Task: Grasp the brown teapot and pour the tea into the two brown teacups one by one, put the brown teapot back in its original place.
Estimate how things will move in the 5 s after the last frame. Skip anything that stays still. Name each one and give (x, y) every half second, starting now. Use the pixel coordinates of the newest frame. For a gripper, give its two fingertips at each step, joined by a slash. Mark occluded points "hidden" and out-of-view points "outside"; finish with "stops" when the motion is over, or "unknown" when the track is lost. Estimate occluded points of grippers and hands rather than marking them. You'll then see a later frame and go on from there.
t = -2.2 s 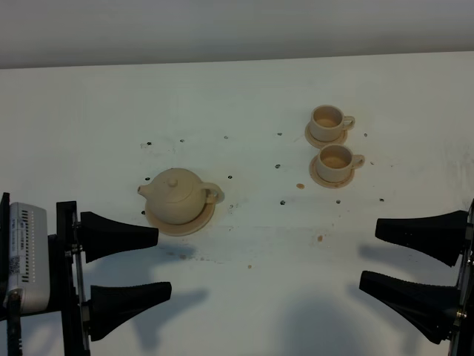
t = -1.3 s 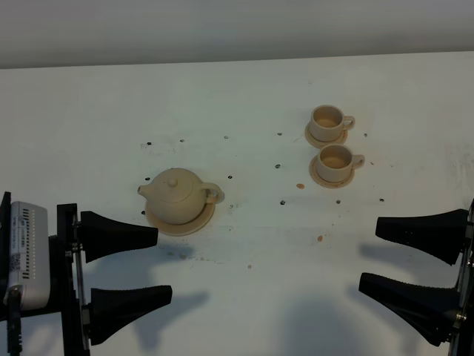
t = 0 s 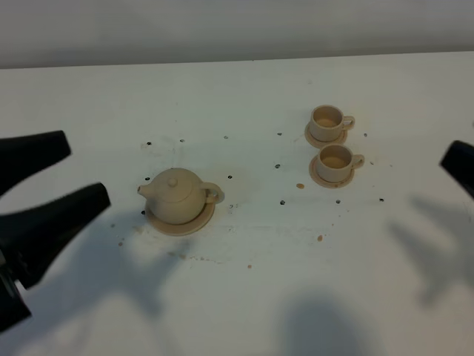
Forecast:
left gripper: (67, 143)/(107, 195) (19, 105)/(61, 129) (37, 100)/(68, 110) (63, 93)/(91, 100) (168, 94)/(179, 97) (231, 101)/(239, 103) (267, 56)/(282, 55) (291, 80)/(310, 93) (274, 95)/(285, 124) (240, 106)/(241, 141) (222, 120)/(223, 146)

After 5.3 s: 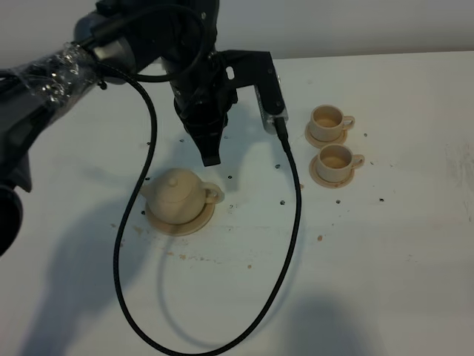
left gripper: (211, 129)/(213, 150) (222, 150)/(224, 171) (224, 173)/(224, 191) (222, 176)/(223, 194) (219, 180)/(219, 198) (215, 185)/(213, 203) (210, 191)/(205, 209) (207, 193)/(201, 211) (208, 193)/(202, 212) (211, 196)/(204, 214) (215, 198)/(207, 217)

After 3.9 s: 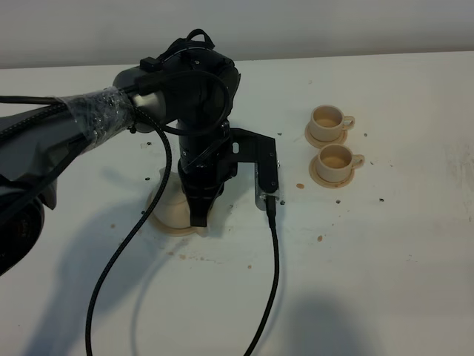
left gripper: (207, 193)/(201, 211) (210, 195)/(204, 214) (214, 198)/(206, 216) (219, 201)/(210, 220) (213, 209)/(205, 227) (207, 216)/(199, 235) (203, 221)/(195, 240) (202, 221)/(195, 240) (199, 219)/(195, 238) (184, 205)/(198, 222) (157, 210)/(176, 225)

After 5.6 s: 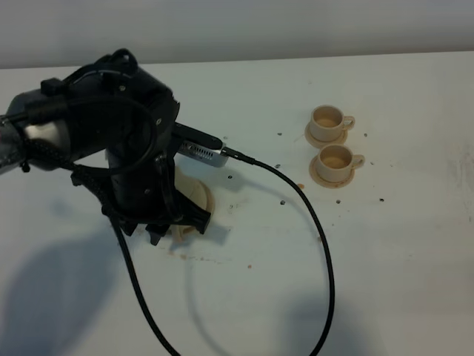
left gripper: (128, 234)/(154, 244) (138, 236)/(165, 242) (149, 237)/(177, 239) (146, 238)/(174, 240) (152, 234)/(182, 237) (156, 234)/(185, 237) (158, 231)/(187, 233) (157, 231)/(185, 234) (160, 231)/(180, 233) (165, 230)/(175, 232) (166, 225)/(175, 227)

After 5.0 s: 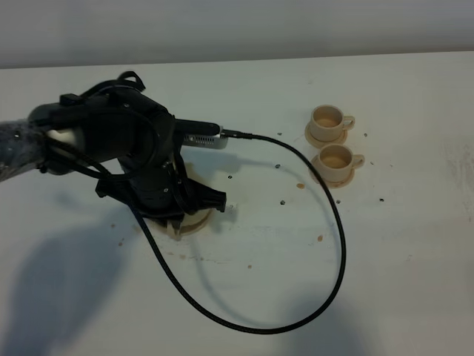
brown teapot: (181, 198) (174, 183) (173, 165) (195, 145) (217, 124) (246, 108) (276, 99) (281, 92) (285, 86) (288, 78) (291, 81)
left gripper: (167, 226)/(176, 228) (157, 212)/(166, 214) (144, 185)/(150, 191) (165, 157)/(170, 163) (187, 129)/(190, 136) (217, 109)/(219, 116) (249, 99)/(251, 106) (254, 92)/(255, 99) (259, 85)/(260, 92) (262, 75)/(262, 81) (267, 73)/(266, 80)

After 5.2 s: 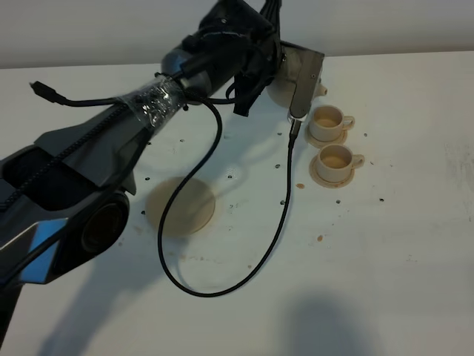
brown teapot: (292, 82) (291, 86) (291, 86) (295, 85) (301, 83) (303, 83) (305, 83) stops
left gripper: (269, 73)/(267, 79) (271, 72)/(269, 78) (272, 71)/(269, 78) (277, 68)/(274, 75) (284, 65)/(281, 71) (288, 63)/(284, 69) (292, 62)/(288, 68) stops

